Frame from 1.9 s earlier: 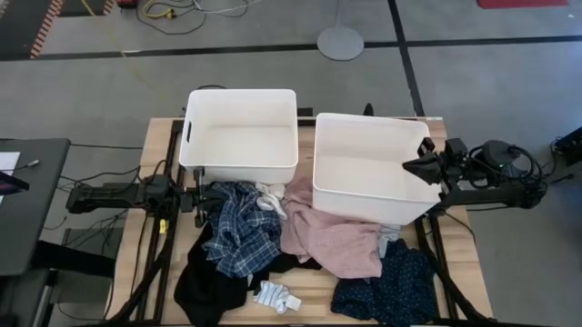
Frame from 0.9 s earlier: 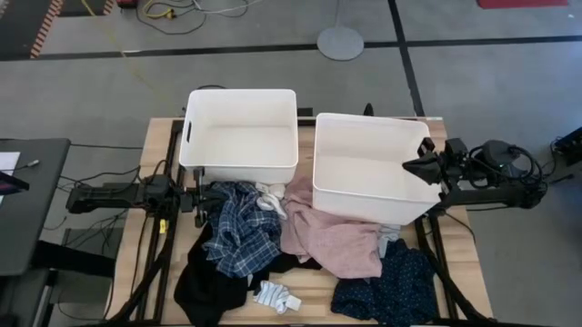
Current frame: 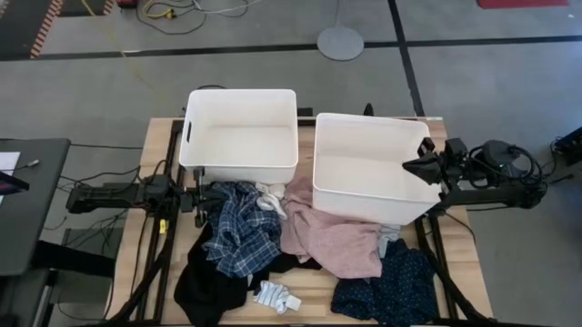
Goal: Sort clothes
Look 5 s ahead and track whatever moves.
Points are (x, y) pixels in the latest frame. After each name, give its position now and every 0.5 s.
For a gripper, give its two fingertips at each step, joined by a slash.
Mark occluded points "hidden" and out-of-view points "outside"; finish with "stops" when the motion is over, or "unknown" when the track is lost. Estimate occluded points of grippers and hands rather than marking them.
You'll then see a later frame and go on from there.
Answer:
robot's left gripper: (229, 199)/(229, 199) (229, 199)/(229, 199) (229, 199)/(229, 199) (229, 199)/(229, 199) (228, 198)/(228, 198) (225, 199)/(225, 199) (188, 210)/(188, 210) (152, 198)/(152, 199) (161, 194)/(161, 194) (212, 206)/(212, 207) (243, 219)/(239, 228)

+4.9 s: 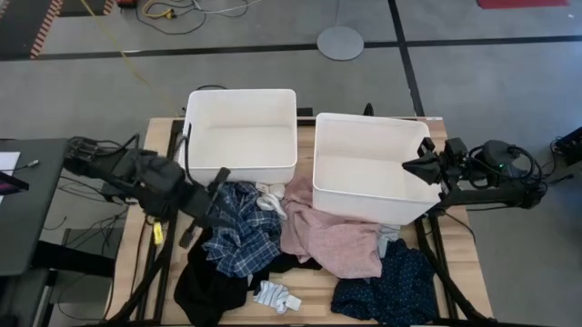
blue plaid shirt: (242, 229) (242, 229) (242, 229) (242, 228) (242, 229) (242, 235) (241, 234) (237, 209) (236, 186) (236, 163) (237, 129)
robot's left gripper: (243, 221)/(240, 227) (239, 230)/(229, 253) (238, 227)/(229, 249) (234, 221)/(226, 244) (237, 228)/(233, 248) (237, 240)/(236, 241) (229, 234)/(229, 234) (217, 206)/(217, 206) (200, 155)/(200, 156) (212, 148)/(212, 149) (215, 112)/(215, 113)

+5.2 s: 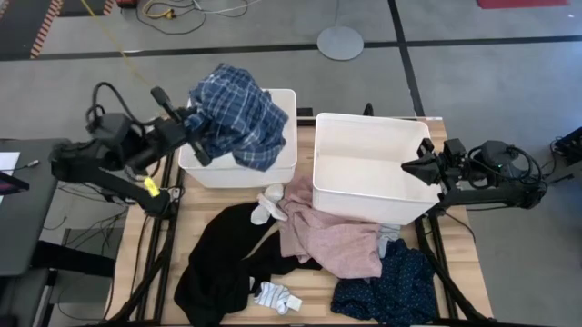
blue plaid shirt: (237, 116) (247, 118) (248, 130) (248, 144) stops
robot's left gripper: (220, 104)/(220, 105) (239, 102)/(239, 103) (243, 123)/(246, 129) (235, 115)/(242, 130) (229, 149)/(226, 168) (229, 199)/(221, 217) (219, 238)/(211, 254) (222, 255)/(216, 272) (221, 263)/(214, 289) (225, 259)/(219, 283) (230, 266)/(227, 276)

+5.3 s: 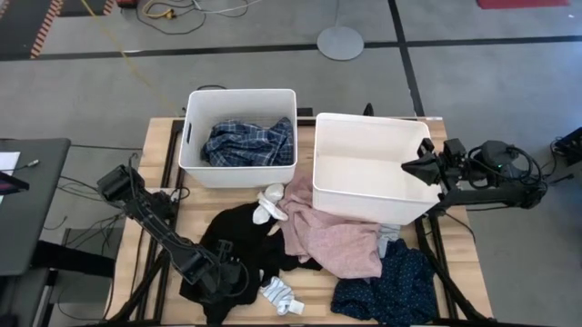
black garment: (236, 259) (243, 258) (240, 261) (234, 228) (234, 191) (234, 155) (241, 138) (252, 148) stops
white plastic bin: (374, 168) (374, 168) (374, 168) (374, 168) (374, 168) (374, 168) (374, 168) (374, 168) (371, 162) (366, 147) (360, 132)
robot's left gripper: (229, 270)/(229, 271) (233, 260)/(233, 261) (225, 256)/(225, 257) (214, 199)/(214, 200) (186, 118)/(187, 119) (207, 110)/(208, 112) (237, 117)/(240, 124) (245, 113)/(251, 129) (246, 115)/(252, 130) stops
robot's right gripper: (402, 169)/(401, 166) (404, 164)/(403, 162) (400, 169)/(399, 166) (388, 178)/(387, 176) (380, 183)/(380, 181) (381, 182)/(380, 180) (388, 190)/(386, 187) (360, 192)/(359, 186) (360, 205)/(360, 190) (357, 198)/(357, 197) (352, 178)/(352, 178)

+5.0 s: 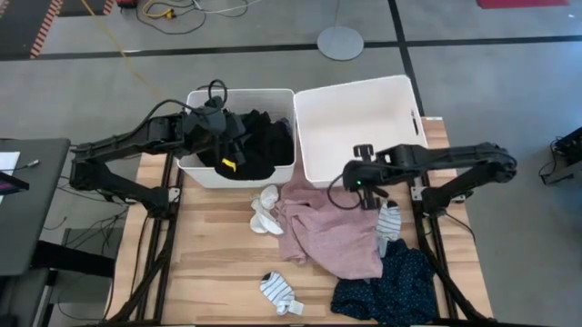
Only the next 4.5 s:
white plastic bin: (360, 132) (355, 149) stops
white socks: (266, 211) (256, 216) stops
robot's left gripper: (244, 119)/(249, 134) (242, 123)/(246, 138) (241, 127)/(245, 142) (237, 121)/(242, 137) (221, 149)/(222, 166) (250, 134)/(251, 149) (252, 130)/(255, 142) (252, 136)/(254, 148) (236, 109)/(241, 123) (200, 136)/(202, 152)
robot's right gripper: (352, 178)/(352, 178) (339, 190)/(339, 190) (343, 187)/(343, 176) (330, 190)/(331, 171) (304, 236)/(299, 216) (300, 240)/(296, 222) (310, 259)/(305, 242) (309, 263)/(304, 247) (298, 263)/(293, 246) (264, 240)/(262, 225)

